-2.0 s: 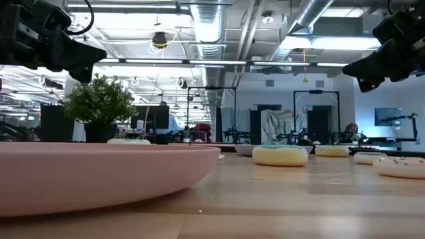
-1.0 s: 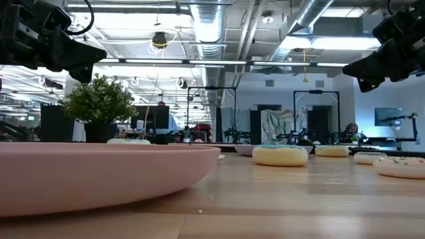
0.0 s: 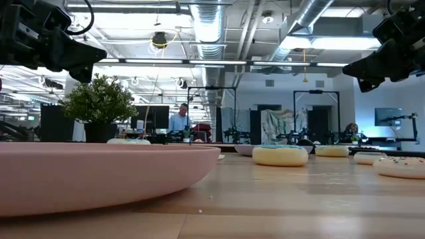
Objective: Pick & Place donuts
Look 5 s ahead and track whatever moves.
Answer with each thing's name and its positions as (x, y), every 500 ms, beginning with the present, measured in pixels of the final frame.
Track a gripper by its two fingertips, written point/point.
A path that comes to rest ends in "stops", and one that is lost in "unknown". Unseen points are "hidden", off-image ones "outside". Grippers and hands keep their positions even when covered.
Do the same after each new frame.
robot's left gripper: (105, 56)/(105, 56) (105, 56)/(105, 56) (105, 56)/(105, 56) (105, 51)/(105, 51) (124, 52)/(124, 52) (139, 53)/(139, 53) (153, 51)/(153, 51) (153, 76)/(157, 73) (134, 113)/(136, 113) (130, 134)/(126, 138) (136, 135)/(132, 139)

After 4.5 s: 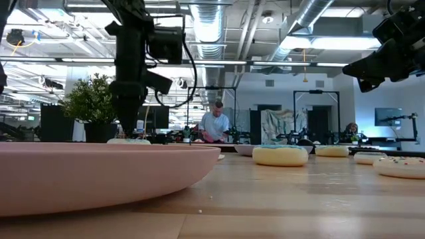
white-iced donut with blue sprinkles: (129, 146) (129, 146) (129, 146) (129, 146) (129, 146) (129, 146) (129, 146) (129, 146) (129, 146) (128, 146) (126, 137)
robot's left gripper: (130, 134)/(126, 137) (135, 135)/(131, 139) (137, 143)/(131, 148) (132, 143)/(127, 148) (135, 144)/(130, 148) (134, 144)/(130, 147) (133, 145)/(130, 147) (133, 145)/(131, 147) (132, 145)/(131, 147) (127, 145)/(126, 147) (126, 134)/(127, 135)

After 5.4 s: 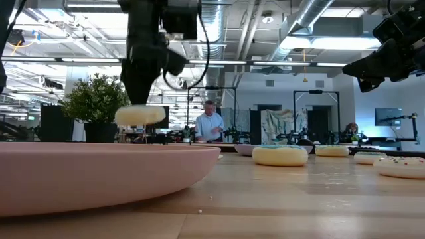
white-iced donut with blue sprinkles: (140, 116) (111, 78) (80, 97) (50, 116) (33, 133) (36, 144) (38, 151) stops
robot's left gripper: (136, 113)/(139, 111) (105, 83)/(109, 76) (55, 77)/(60, 64) (16, 127)/(16, 122) (18, 128)/(19, 123) (13, 127)/(13, 121) (22, 125)/(22, 117) (106, 80)/(114, 60) (109, 79)/(117, 59) (129, 83)/(139, 68) (188, 86)/(188, 86)

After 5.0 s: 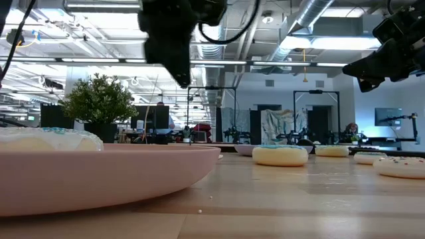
robot's left gripper: (188, 86)/(188, 86) (257, 69)/(257, 69) (227, 79)/(227, 79) (168, 55)/(168, 55) (147, 42)/(147, 42) (135, 49)/(135, 49) (116, 43)/(116, 43) stops
robot's right gripper: (343, 74)/(343, 74) (343, 74)/(343, 74) (343, 74)/(343, 74) (343, 74)/(343, 74) (342, 73)/(342, 73) (329, 49)/(329, 49) (289, 43)/(289, 43) (355, 96)/(357, 96) (358, 132)/(380, 131) (358, 150)/(384, 149) (359, 158)/(385, 159)

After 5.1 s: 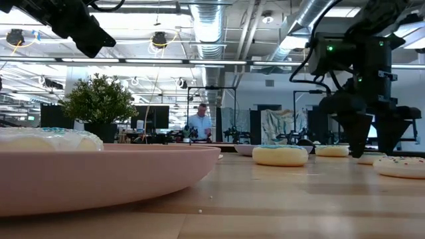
small donut with blue sprinkles: (370, 158) (370, 158) (369, 158) (334, 152) (299, 146) (264, 141) hidden hidden hidden hidden hidden
robot's left gripper: (115, 42)/(115, 42) (115, 43)/(115, 43) (116, 44)/(116, 44) (116, 44)/(116, 44) (116, 44)/(116, 44) (116, 44)/(116, 44) (118, 46)/(118, 46) (119, 45)/(119, 45) (127, 65)/(126, 62) (142, 66)/(143, 60) (149, 88)/(146, 87)
robot's right gripper: (359, 159)/(384, 160) (356, 164)/(380, 163) (359, 164)/(377, 164) (337, 142)/(350, 145) (253, 97)/(263, 103) (255, 143)/(266, 144) (255, 143)/(269, 145) (257, 132)/(271, 135) (279, 95)/(292, 101) (331, 101)/(347, 110) (342, 106)/(355, 114)

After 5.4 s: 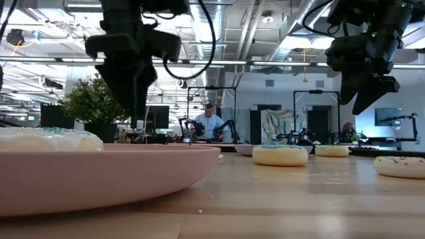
small pale donut: hidden hidden hidden hidden hidden hidden hidden (185, 101) (230, 92) (251, 125) (253, 141)
robot's left gripper: (142, 119)/(132, 119) (134, 140)/(122, 141) (137, 148)/(124, 151) (132, 159)/(118, 163) (131, 160)/(116, 164) (127, 161)/(117, 163) (134, 152)/(129, 152) (204, 94)/(211, 90) (231, 95)/(238, 91) (252, 137)/(260, 137) (254, 144)/(262, 144)
robot's right gripper: (343, 106)/(355, 115) (342, 106)/(353, 114) (340, 106)/(352, 114) (337, 104)/(349, 113) (337, 104)/(349, 113) (337, 104)/(349, 113) (338, 104)/(348, 113) (335, 103)/(346, 112) (317, 93)/(329, 104) stops

